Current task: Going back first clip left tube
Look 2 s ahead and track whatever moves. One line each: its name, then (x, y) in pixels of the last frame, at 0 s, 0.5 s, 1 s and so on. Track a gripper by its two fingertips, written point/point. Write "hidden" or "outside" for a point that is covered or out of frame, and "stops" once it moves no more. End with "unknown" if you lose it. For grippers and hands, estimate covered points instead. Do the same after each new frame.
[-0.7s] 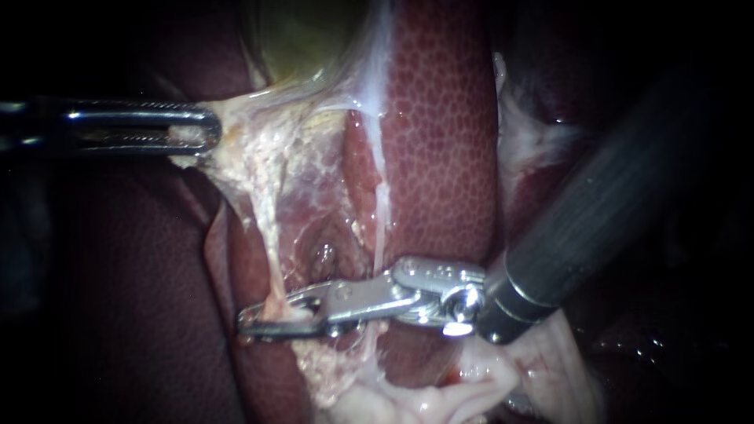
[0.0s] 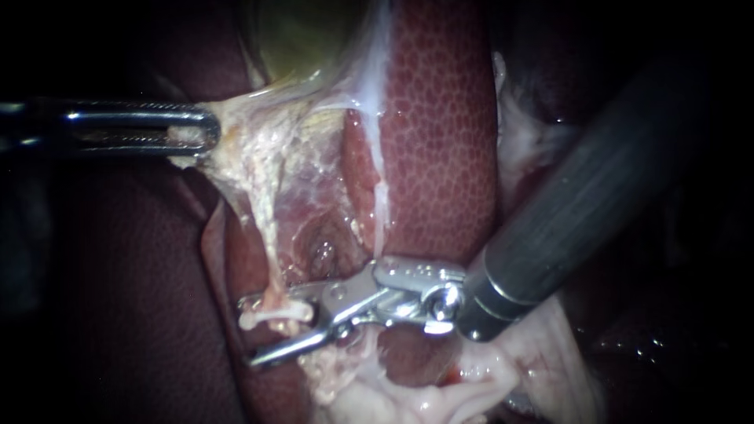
white surgical clip: (276, 314) (285, 308) (291, 316) (304, 317) (317, 319)
gallbladder with pale duct tissue: (287, 122) (287, 123) (285, 125) (296, 126) (307, 127)
left gripper: (219, 122)/(216, 145) (217, 124)/(214, 146) (214, 125)/(211, 147) (234, 131)/(231, 153) (254, 137)/(251, 159)
right gripper: (242, 302)/(250, 362) (262, 274)/(278, 341) (315, 251)/(331, 316) (375, 229)/(392, 297) (435, 207)/(453, 278)

